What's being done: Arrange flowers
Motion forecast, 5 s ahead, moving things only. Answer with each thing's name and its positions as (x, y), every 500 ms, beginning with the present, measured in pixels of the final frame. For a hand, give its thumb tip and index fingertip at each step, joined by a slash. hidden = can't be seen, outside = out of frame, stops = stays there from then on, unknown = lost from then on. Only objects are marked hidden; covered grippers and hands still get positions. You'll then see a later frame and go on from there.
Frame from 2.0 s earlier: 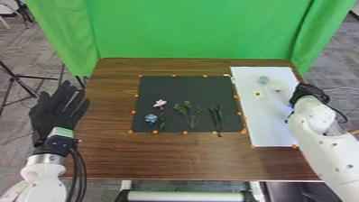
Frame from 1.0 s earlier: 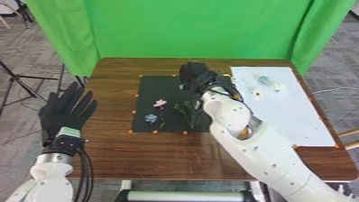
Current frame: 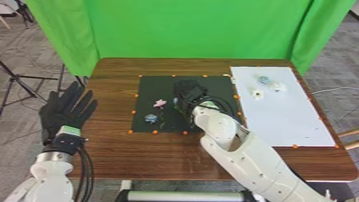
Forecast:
small white daisy head: (257, 94) (257, 94) (257, 94) (257, 94) (257, 94) hidden hidden (224, 93) (201, 101) (194, 106) (194, 109)
right hand: (182, 103)/(177, 98) (183, 105)/(179, 99) (200, 103)/(195, 97) (238, 96)/(232, 94) (262, 95)/(256, 95) (261, 100)/(256, 100) (260, 101)/(255, 102) (234, 96)/(229, 94) (206, 101)/(201, 99) (199, 105)/(194, 103) (199, 108)/(193, 105)

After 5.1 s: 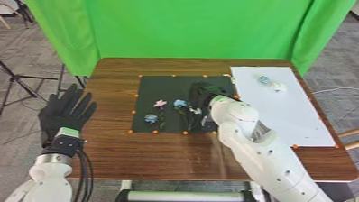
large white flower head: (277, 87) (277, 87) (277, 87) (277, 87) (277, 87) hidden (222, 86) (206, 96) (212, 99) (216, 102) (217, 100)
left hand: (53, 95)/(75, 85) (54, 95)/(76, 84) (55, 94)/(77, 84) (58, 94)/(81, 85) (60, 94)/(83, 85) (62, 93)/(85, 84) (63, 93)/(86, 84) (64, 93)/(87, 84) (62, 93)/(85, 83) (60, 94)/(84, 84) (60, 96)/(83, 86)
right hand: (200, 108)/(194, 105) (246, 98)/(237, 96) (283, 91)/(271, 89) (281, 95)/(272, 96) (280, 96)/(274, 97) (278, 97)/(273, 94) (229, 88)/(224, 84) (214, 98)/(209, 94) (218, 101)/(213, 98) (223, 104)/(217, 100) (226, 103)/(219, 97)

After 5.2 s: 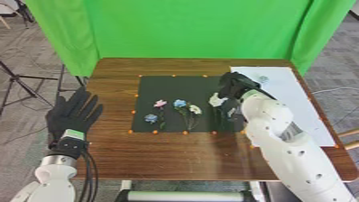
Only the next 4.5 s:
pale teal flower head: (264, 80) hidden hidden hidden hidden (234, 110) (230, 115) (228, 115) stops
left hand: (59, 97)/(82, 87) (63, 94)/(86, 83) (67, 92)/(89, 80) (68, 93)/(91, 80) (67, 88)/(86, 77) (65, 87)/(89, 76) (68, 90)/(89, 79) (66, 90)/(87, 78) (50, 86)/(73, 75) (35, 83)/(59, 71)
right hand: (227, 103)/(219, 95) (265, 84)/(251, 82) (266, 89)/(259, 90) (268, 91)/(264, 91) (247, 100)/(242, 98) (236, 110)/(230, 107) (232, 117)/(225, 112) (235, 114)/(226, 108) (251, 99)/(239, 86) (267, 85)/(252, 63)

